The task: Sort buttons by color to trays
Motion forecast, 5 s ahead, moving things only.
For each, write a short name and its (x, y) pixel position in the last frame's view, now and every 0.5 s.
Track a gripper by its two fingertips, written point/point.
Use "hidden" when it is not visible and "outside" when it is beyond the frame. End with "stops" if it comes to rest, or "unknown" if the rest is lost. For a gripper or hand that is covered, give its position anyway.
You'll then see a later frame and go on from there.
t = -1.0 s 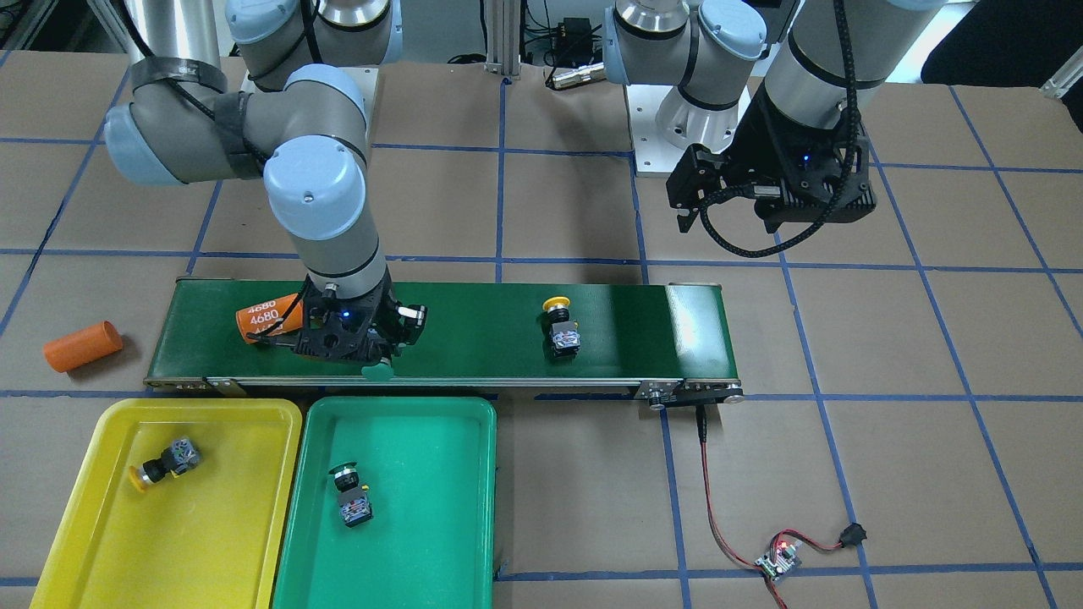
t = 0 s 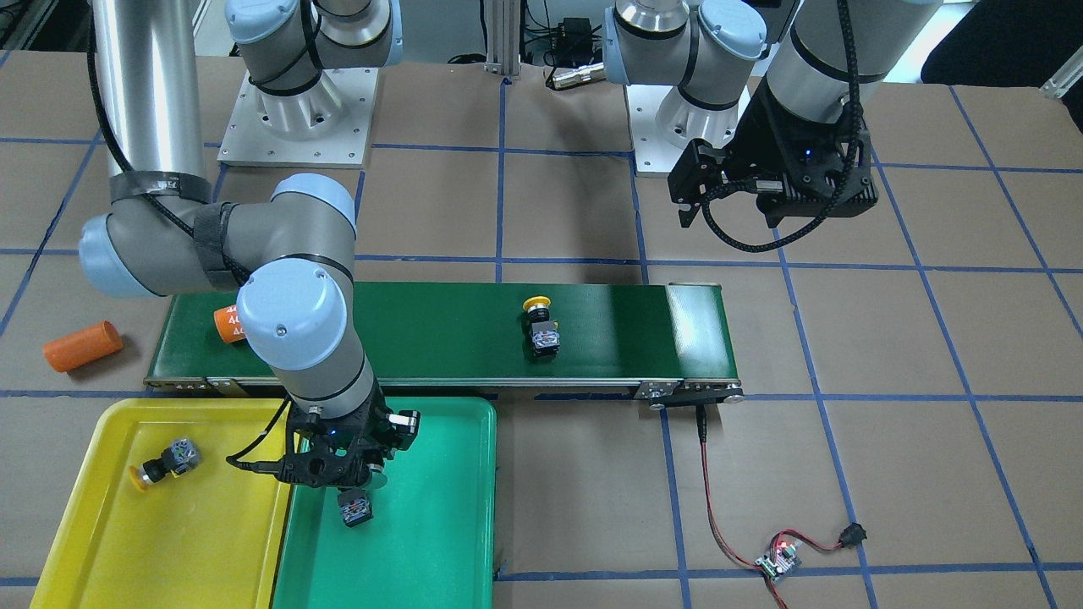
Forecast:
yellow-capped push button: (541, 326) (527, 326) (512, 325) (498, 325) (483, 325) (469, 325) (455, 325) (439, 326) (425, 327) (411, 328) (324, 378)
orange cylinder with white print: (249, 318) (234, 318) (220, 318) (204, 317) (188, 316) (171, 316) (154, 315) (103, 368) (93, 379) stops
robot's right gripper: (391, 451)/(353, 449) (391, 415)/(320, 410) (362, 297)/(293, 289) (353, 284)/(286, 274) (346, 285)/(277, 274) (342, 289)/(273, 278) (385, 313)/(319, 308) (448, 328)/(385, 328) (453, 328)/(395, 328) (422, 327)/(395, 329) (340, 374)/(308, 374)

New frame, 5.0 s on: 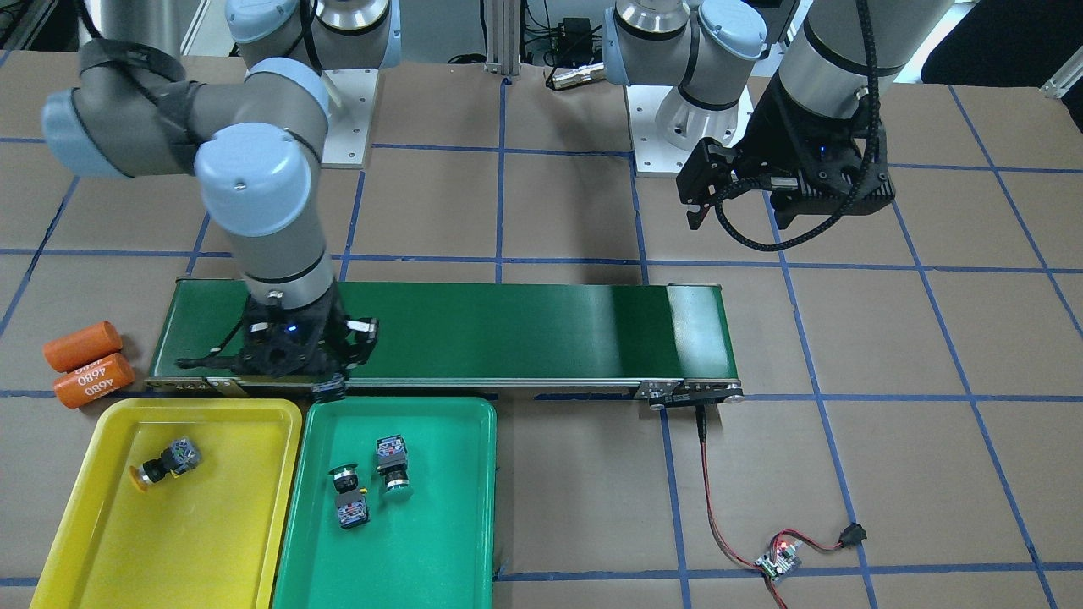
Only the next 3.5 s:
yellow-capped push button: (327, 374) (274, 459) (239, 514) stops
robot's left gripper: (773, 224)/(694, 224) (776, 221)/(696, 220) (776, 219)/(696, 219) (777, 208)/(696, 209) (783, 194)/(701, 195) (781, 200)/(700, 201) (788, 176)/(706, 178) (800, 168)/(717, 170)
robot's right gripper: (348, 369)/(317, 370) (240, 466)/(204, 465) (242, 484)/(167, 482) (243, 384)/(163, 382) (261, 214)/(180, 210) (270, 188)/(191, 179) (312, 169)/(236, 163) (307, 169)/(229, 163)

